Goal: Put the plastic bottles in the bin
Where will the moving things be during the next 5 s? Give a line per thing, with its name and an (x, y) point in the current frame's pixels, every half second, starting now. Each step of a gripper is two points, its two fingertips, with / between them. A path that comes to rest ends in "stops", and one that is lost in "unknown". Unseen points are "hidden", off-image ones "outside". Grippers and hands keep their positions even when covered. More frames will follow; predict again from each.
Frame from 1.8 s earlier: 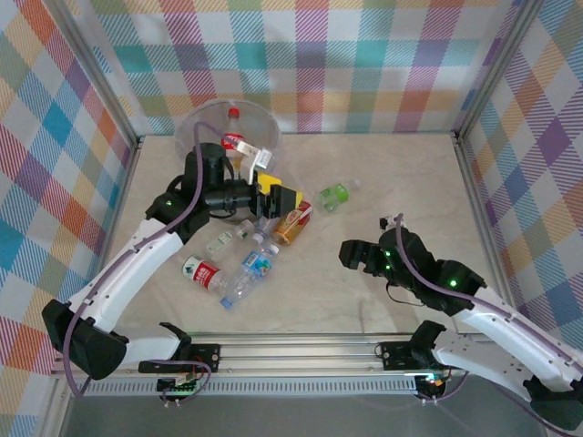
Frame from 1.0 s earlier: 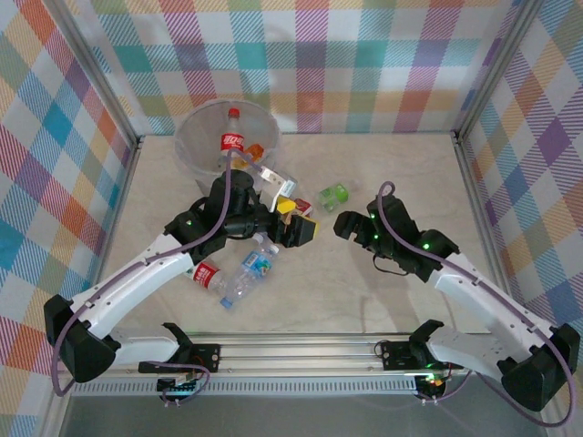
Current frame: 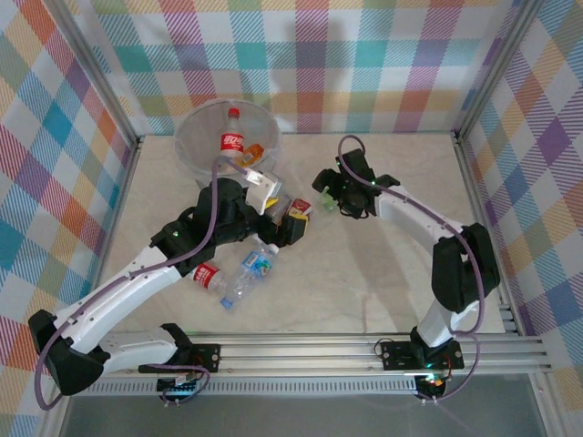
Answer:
clear bottle with green label: (335, 196) (335, 196) (335, 196) (335, 196) (336, 193) (338, 202) (334, 208) (330, 210) (327, 210) (326, 212) (322, 213)
robot's left gripper: (279, 199)/(306, 219) (273, 195)/(301, 214) (273, 195)/(301, 215) (274, 198)/(302, 218) (282, 201)/(309, 221) (301, 214)/(324, 233) (305, 220)/(327, 235) (312, 227)/(330, 237) (317, 228)/(328, 235) (316, 229)/(326, 237) (310, 226)/(322, 236)
robot's right gripper: (321, 185)/(346, 203) (334, 179)/(353, 201) (335, 175)/(352, 197) (335, 183)/(348, 199) (337, 181)/(350, 192) (336, 186)/(351, 193) (332, 195)/(346, 201) (323, 200)/(334, 205) (321, 202)/(333, 208) (332, 210)/(351, 219) (338, 230)/(359, 231)

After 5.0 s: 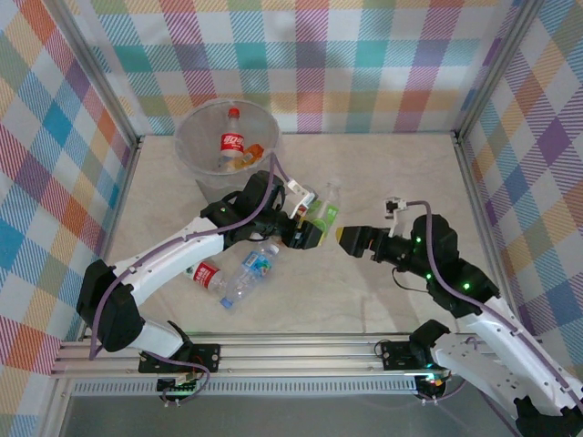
clear bottle with green label: (322, 213) (295, 187) (275, 155) (255, 123) hidden hidden (254, 150) stops
robot's left gripper: (310, 226)/(321, 235) (283, 200)/(298, 210) (255, 144)/(276, 151) (239, 142)/(260, 145) (236, 147)/(258, 149) (229, 147)/(263, 149) (232, 183)/(262, 189) (244, 235)/(269, 241) (248, 235)/(272, 240) (250, 236)/(275, 241) (251, 239)/(276, 244)
robot's right gripper: (338, 231)/(359, 231) (328, 238)/(348, 230) (330, 234)/(349, 226) (331, 237)/(351, 229) (326, 233)/(348, 230) (324, 224)/(346, 231) (314, 219)/(334, 231) (297, 206)/(316, 219) (290, 206)/(310, 219) (289, 206)/(308, 218) (296, 207)/(312, 217)

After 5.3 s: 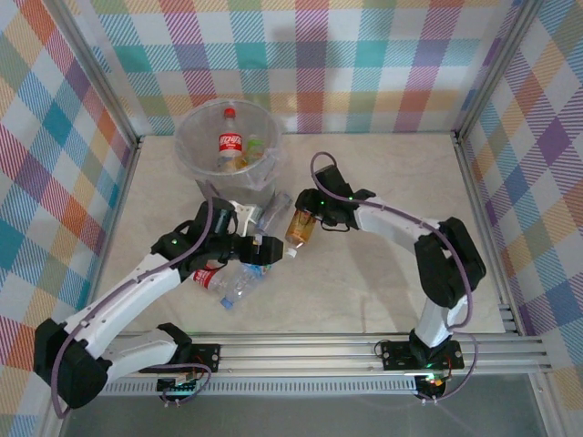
bottle with red and gold label: (302, 223) (307, 225) (310, 229) (307, 227) (292, 217) (260, 168) (226, 129) (212, 127) (212, 132) (207, 148) (207, 148)
robot's left gripper: (257, 246)/(282, 250) (280, 244)/(304, 248) (302, 239)/(321, 242) (306, 241)/(319, 243) (287, 230)/(301, 232) (255, 183)/(271, 185) (218, 144)/(238, 143) (204, 143)/(224, 141) (198, 144)/(225, 142) (193, 137)/(221, 135) (204, 163)/(235, 163)
robot's right gripper: (301, 204)/(317, 212) (306, 207)/(321, 215) (309, 207)/(324, 215) (308, 207)/(327, 217) (311, 220)/(332, 222) (318, 235)/(336, 226) (322, 236)/(339, 226) (326, 240)/(345, 231) (327, 239)/(346, 230) (325, 239)/(345, 230) (317, 229)/(339, 232)

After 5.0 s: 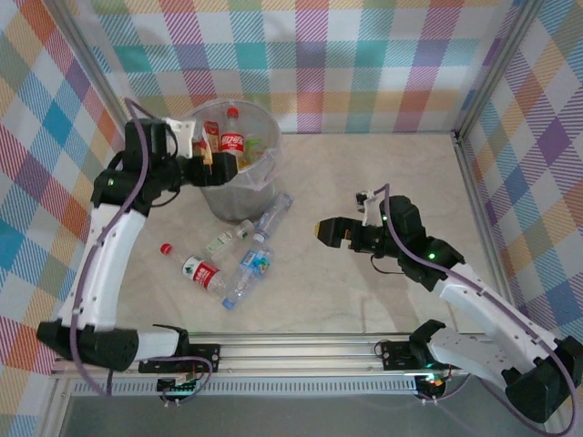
clear bottle with white cap: (273, 216) (273, 216) (273, 216) (273, 216) (272, 216) (279, 216) (294, 213) (304, 208) (307, 211) (307, 215) (298, 202)
robot's left gripper: (204, 164)/(235, 164) (227, 228)/(251, 232) (234, 236)/(256, 240) (235, 237)/(257, 241) (235, 237)/(257, 242) (238, 239)/(259, 243) (245, 244)/(268, 248) (265, 240)/(288, 242) (289, 230)/(308, 233) (299, 231)/(312, 233) (294, 231)/(306, 233)
robot's right gripper: (317, 229)/(339, 232) (306, 227)/(325, 239) (284, 217)/(300, 229) (272, 207)/(285, 217) (269, 207)/(282, 217) (276, 203)/(287, 213) (293, 202)/(305, 209) (300, 199)/(313, 206) (297, 206)/(309, 211) (300, 207)/(313, 212) (297, 208)/(317, 215)

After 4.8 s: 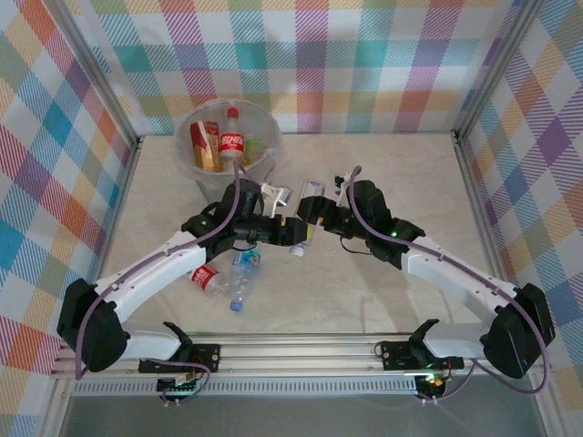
clear bottle with white cap: (307, 215) (283, 182) (260, 148) (240, 119) (244, 130) (242, 146) stops
robot's left gripper: (298, 231)/(310, 233) (286, 229)/(299, 230) (253, 168)/(268, 168) (235, 138)/(252, 135) (236, 147)/(255, 145) (232, 146)/(257, 142) (213, 185)/(242, 184) (220, 260)/(250, 259) (227, 270)/(255, 270) (235, 268)/(259, 269) (239, 271)/(260, 272)
robot's right gripper: (298, 207)/(315, 214) (305, 207)/(328, 213) (317, 221)/(341, 222) (322, 226)/(347, 226) (325, 226)/(350, 226) (326, 231)/(351, 231) (325, 232)/(349, 232) (321, 235)/(345, 235) stops

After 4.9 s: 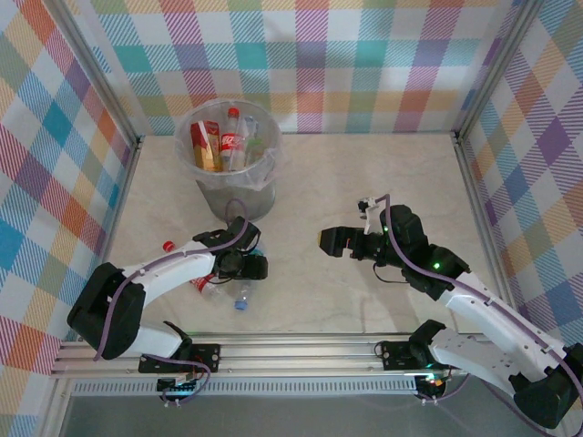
water bottle with blue label and cap: (251, 272) (257, 256) (260, 192) (243, 128) (221, 117) (193, 116) (201, 122) (219, 128) (222, 136) stops
robot's left gripper: (237, 272)/(260, 272) (247, 256)/(268, 257) (251, 195)/(271, 196) (234, 131)/(256, 129) (209, 121)/(231, 118) (181, 121)/(203, 116) (188, 128)/(209, 123) (209, 131)/(231, 127) (205, 132)/(235, 128) (190, 140)/(224, 137) (197, 217)/(229, 217)

